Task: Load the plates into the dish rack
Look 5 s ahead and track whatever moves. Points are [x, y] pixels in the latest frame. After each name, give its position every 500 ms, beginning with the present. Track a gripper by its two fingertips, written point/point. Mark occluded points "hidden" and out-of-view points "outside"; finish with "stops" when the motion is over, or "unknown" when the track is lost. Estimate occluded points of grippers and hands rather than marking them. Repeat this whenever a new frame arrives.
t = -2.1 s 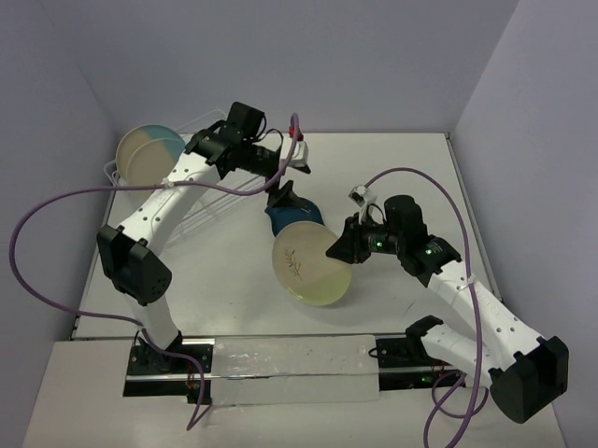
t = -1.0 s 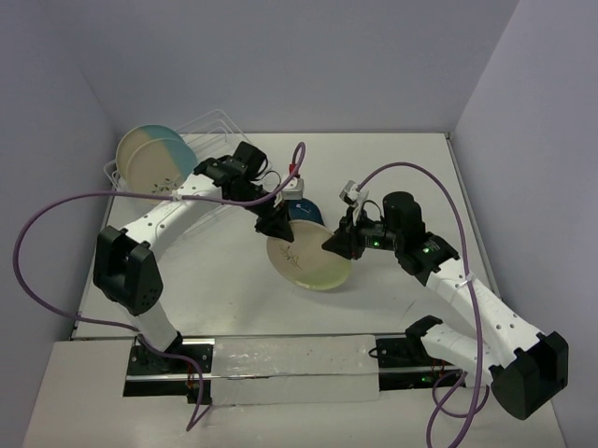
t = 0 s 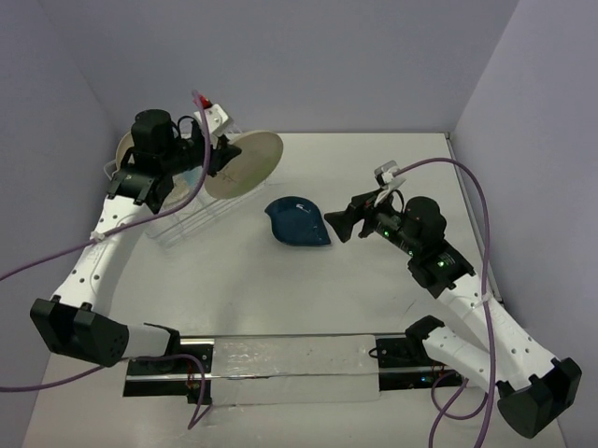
cream and green round plate: [243, 165] [208, 166] [170, 168] [164, 170] [168, 170] [163, 167] [154, 165] [145, 156] [147, 187] [154, 189] [154, 186]
white wire dish rack: [191, 177] [191, 177] [191, 177] [191, 177] [188, 177] [184, 177] [177, 176] stops
cream and blue round plate: [152, 159] [152, 159] [152, 159] [152, 159] [151, 158] [147, 157] [142, 154] stops
cream and blue round plate: [162, 171] [162, 171] [162, 171] [162, 171] [159, 170] [155, 169] [149, 167] stops
robot's left gripper: [238, 145]/[241, 149] [174, 126]/[178, 130] [167, 147]/[170, 150] [166, 151]/[169, 154] [170, 150]/[172, 154] [156, 151]/[159, 155] [147, 150]/[149, 154] [134, 142]/[136, 146] [142, 175]/[144, 180] [151, 178]/[153, 182] [148, 169]/[151, 175]
robot's right gripper: [325, 213]/[351, 197] [326, 211]/[353, 198] [330, 211]/[359, 202] [327, 211]/[356, 203] [325, 209]/[354, 200] [323, 208]/[352, 200] [317, 206]/[345, 197] [316, 207]/[343, 196] [313, 208]/[340, 197] [310, 209]/[336, 198] [307, 207]/[333, 197]

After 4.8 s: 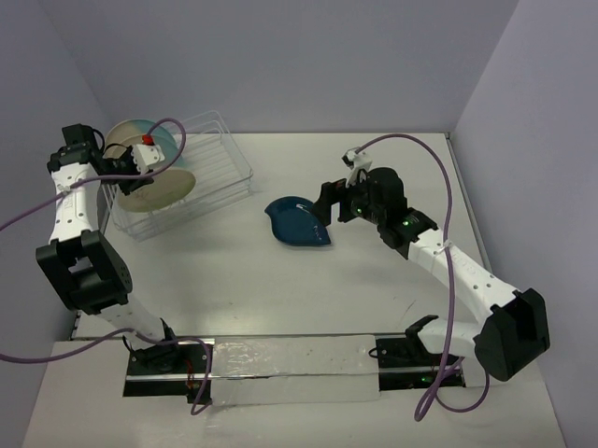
dark blue leaf-shaped plate: [298, 222] [298, 222] [298, 222] [298, 222] [298, 222] [294, 222] [293, 224] [292, 235] [290, 246] [291, 250] [293, 253]
robot's left gripper: [151, 176]/[153, 180] [139, 153]/[148, 170] [118, 127]/[142, 152] [118, 68]/[156, 81] [207, 84]/[235, 88] [236, 136]/[260, 139] [245, 124]/[266, 133] [279, 141]/[291, 167] [278, 183]/[283, 211] [284, 204]/[286, 231] [285, 229]/[284, 231]
robot's right gripper: [310, 208]/[335, 197] [306, 204]/[332, 193] [305, 203]/[331, 193] [309, 201]/[336, 198] [306, 219]/[330, 218] [311, 228]/[318, 228] [312, 228]/[315, 228] [312, 229]/[314, 228] [309, 237]/[311, 235] stops

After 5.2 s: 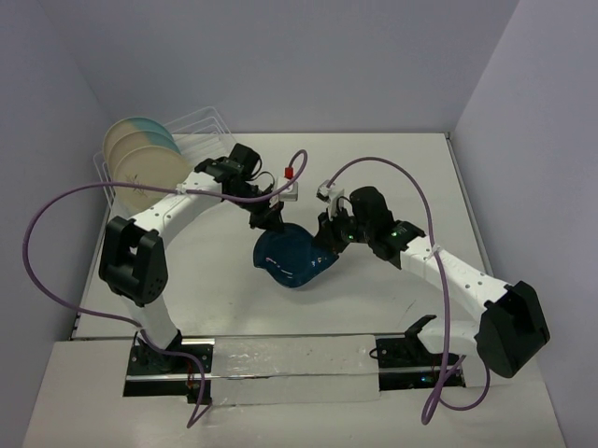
dark blue leaf-shaped plate: [293, 254] [280, 226] [266, 198] [194, 162] [148, 148] [151, 171] [161, 180] [160, 179] [159, 179] [160, 189] [161, 199]
robot's left gripper: [283, 231]/[283, 231] [276, 210]/[276, 211] [251, 175]/[251, 176] [167, 125]/[168, 126] [123, 132]/[124, 133] [130, 156]/[131, 157] [141, 167]/[142, 168] [139, 168]/[139, 169] [131, 164]/[132, 165] [135, 177]/[136, 177] [132, 178]/[143, 186]
robot's right gripper: [312, 241]/[314, 239] [304, 225]/[318, 215] [306, 214]/[327, 201] [307, 209]/[332, 196] [302, 204]/[326, 192] [300, 201]/[324, 189] [298, 198]/[322, 186] [294, 195]/[318, 183] stops

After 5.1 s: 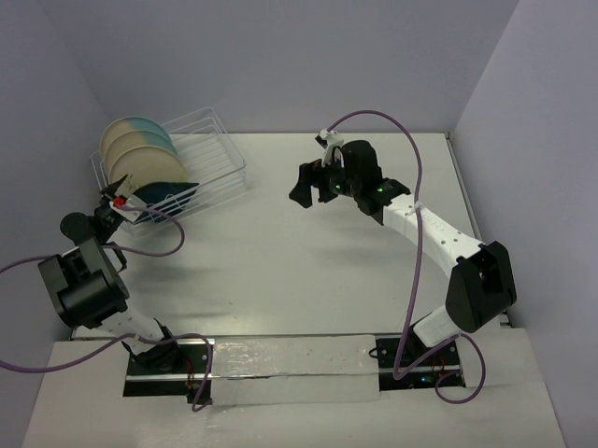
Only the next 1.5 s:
robot's left gripper: [127, 174]/[145, 187] [92, 130]/[130, 151] [156, 82]/[189, 90] [235, 161]/[260, 166]
robot's right gripper: [290, 195]/[313, 184] [292, 192]/[316, 183] [329, 188]/[359, 192] [353, 214]/[383, 223]

